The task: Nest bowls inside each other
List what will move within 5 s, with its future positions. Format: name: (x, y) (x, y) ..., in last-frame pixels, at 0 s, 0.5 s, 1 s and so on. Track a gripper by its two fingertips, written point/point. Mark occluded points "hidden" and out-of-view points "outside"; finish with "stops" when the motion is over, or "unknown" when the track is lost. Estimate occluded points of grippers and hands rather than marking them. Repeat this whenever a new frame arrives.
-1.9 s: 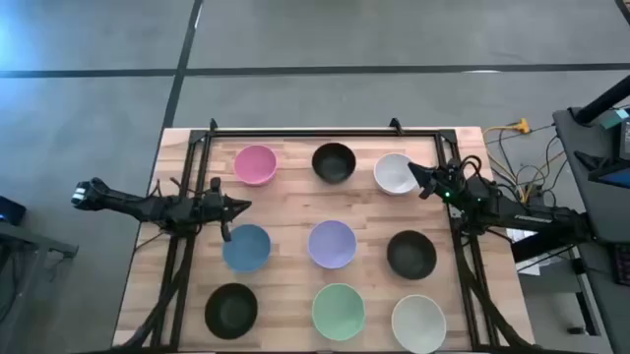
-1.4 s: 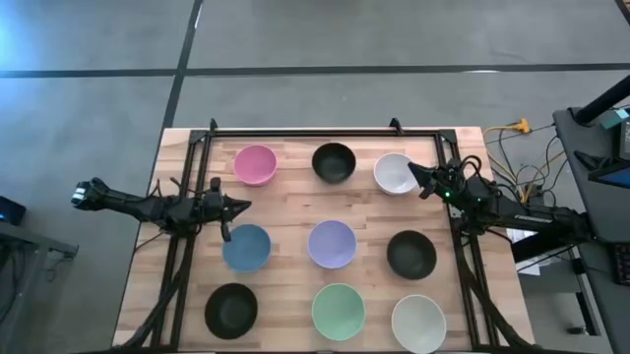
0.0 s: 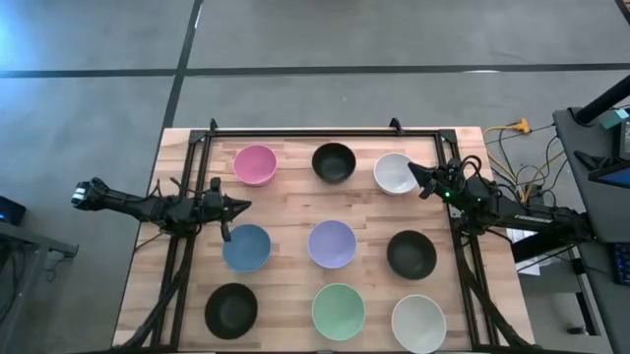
robot's left gripper: (252, 205)/(252, 205) (252, 205)/(252, 205) (252, 205)/(252, 205) (252, 205)/(252, 205) (250, 197)/(250, 197) (177, 141)/(177, 141) (190, 137)/(190, 137) (247, 110)/(247, 110) (234, 119)/(234, 119) (253, 143)/(253, 143) (234, 164)/(234, 164)
robot's right gripper: (408, 163)/(408, 163) (408, 163)/(408, 163) (408, 163)/(408, 163) (411, 161)/(411, 161) (426, 155)/(426, 155) (389, 142)/(389, 142) (379, 169)/(379, 169) (386, 86)/(386, 86) (422, 108)/(422, 108) (392, 180)/(393, 180) (385, 192)/(390, 180)

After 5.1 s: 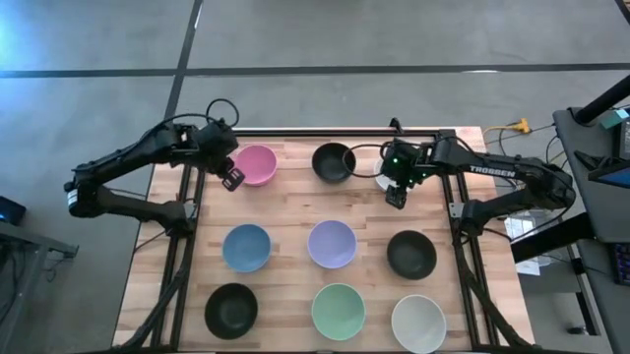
robot's left gripper: (232, 165)/(232, 165) (229, 169)/(229, 169) (232, 169)/(232, 169) (235, 171)/(235, 171) (236, 173)/(236, 173) (241, 170)/(241, 170) (247, 166)/(247, 166) stops
robot's right gripper: (385, 193)/(391, 180) (385, 202)/(391, 190) (386, 206)/(391, 196) (384, 205)/(389, 196) (387, 199)/(387, 198) (385, 185)/(385, 184) (388, 173)/(389, 172) (387, 201)/(388, 197) (386, 208)/(389, 200) (385, 202)/(385, 202) (375, 189)/(375, 189)

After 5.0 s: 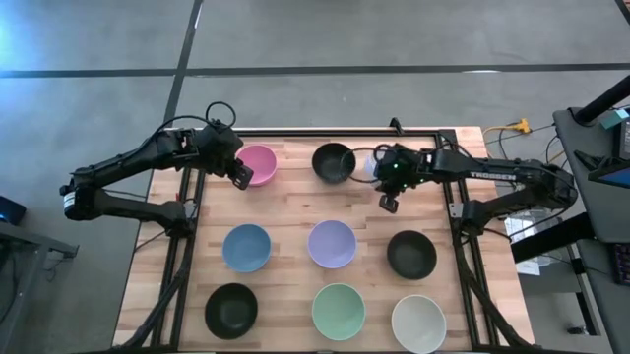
small white bowl: (387, 170) (358, 171) (349, 195) (339, 218) (332, 238) stops
robot's right gripper: (374, 188)/(374, 188) (357, 199)/(357, 199) (343, 234)/(343, 233) (343, 263)/(343, 262) (341, 263)/(340, 262) (339, 266)/(336, 257) (342, 263)/(340, 258) (341, 257)/(341, 257) (343, 256)/(343, 256) stops

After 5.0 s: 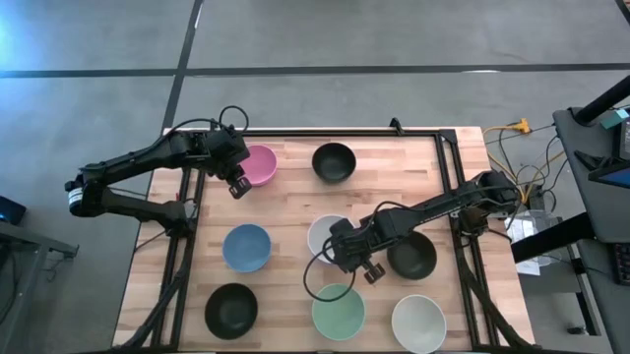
blue bowl: (246, 248) (246, 248) (246, 248) (246, 248) (246, 248) (246, 248) (246, 248) (246, 248) (246, 248) (240, 247) (266, 240)
robot's left gripper: (244, 172)/(244, 172) (244, 172)/(244, 172) (244, 172)/(244, 172) (245, 171)/(245, 171) (245, 176)/(245, 176) (231, 209)/(231, 209) (225, 225)/(225, 225) (224, 229)/(229, 232) (223, 231)/(230, 236) (225, 236)/(225, 236) (252, 227)/(252, 228)
robot's right gripper: (346, 260)/(346, 260) (347, 263)/(346, 260) (342, 264)/(340, 259) (335, 199)/(336, 196) (353, 163)/(353, 161) (360, 168)/(360, 166) (359, 157)/(359, 155) (358, 159)/(358, 158) (358, 159)/(358, 158) (358, 159)/(358, 158) (357, 167)/(357, 165)

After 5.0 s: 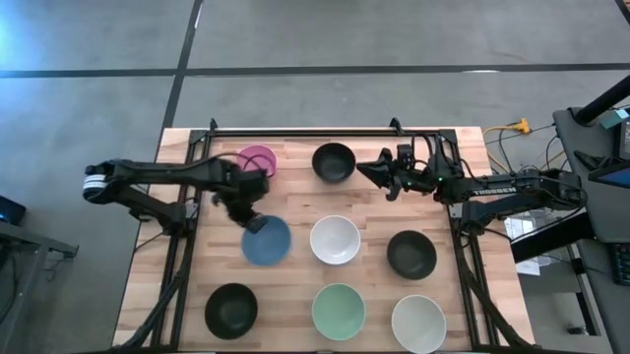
blue bowl: (266, 240) (289, 240) (312, 239) (335, 239) stops
robot's left gripper: (252, 227)/(252, 228) (303, 212)/(303, 212) (322, 220)/(322, 220) (316, 223)/(316, 223) (317, 225)/(317, 225) (317, 223)/(317, 223) (316, 221)/(318, 223) (311, 216)/(317, 221) (290, 238)/(293, 246) (246, 275)/(248, 284) (233, 279)/(236, 287)
robot's right gripper: (357, 167)/(357, 165) (375, 201)/(374, 199) (411, 195)/(411, 192) (412, 196)/(411, 194) (411, 197)/(411, 195) (411, 197)/(411, 194) (411, 196)/(411, 194) (411, 196)/(411, 194) (411, 196)/(411, 194) (406, 195)/(407, 192) (400, 195)/(400, 192)

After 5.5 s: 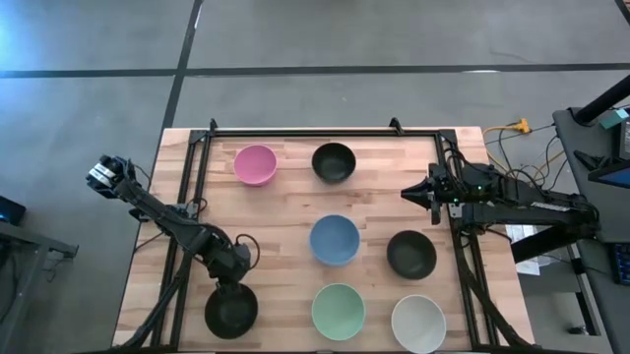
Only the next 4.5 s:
black bowl: (231, 311) (236, 307) (288, 271) (341, 223) (341, 229) (341, 235) (339, 236) (335, 235) (333, 237) (330, 240)
robot's left gripper: (229, 280)/(231, 287) (229, 286)/(229, 286) (277, 252)/(277, 252) (321, 210)/(321, 210) (318, 216)/(318, 216) (323, 219)/(323, 219) (318, 219)/(318, 219) (316, 217)/(316, 217) (315, 220)/(315, 220) (312, 222)/(314, 224)

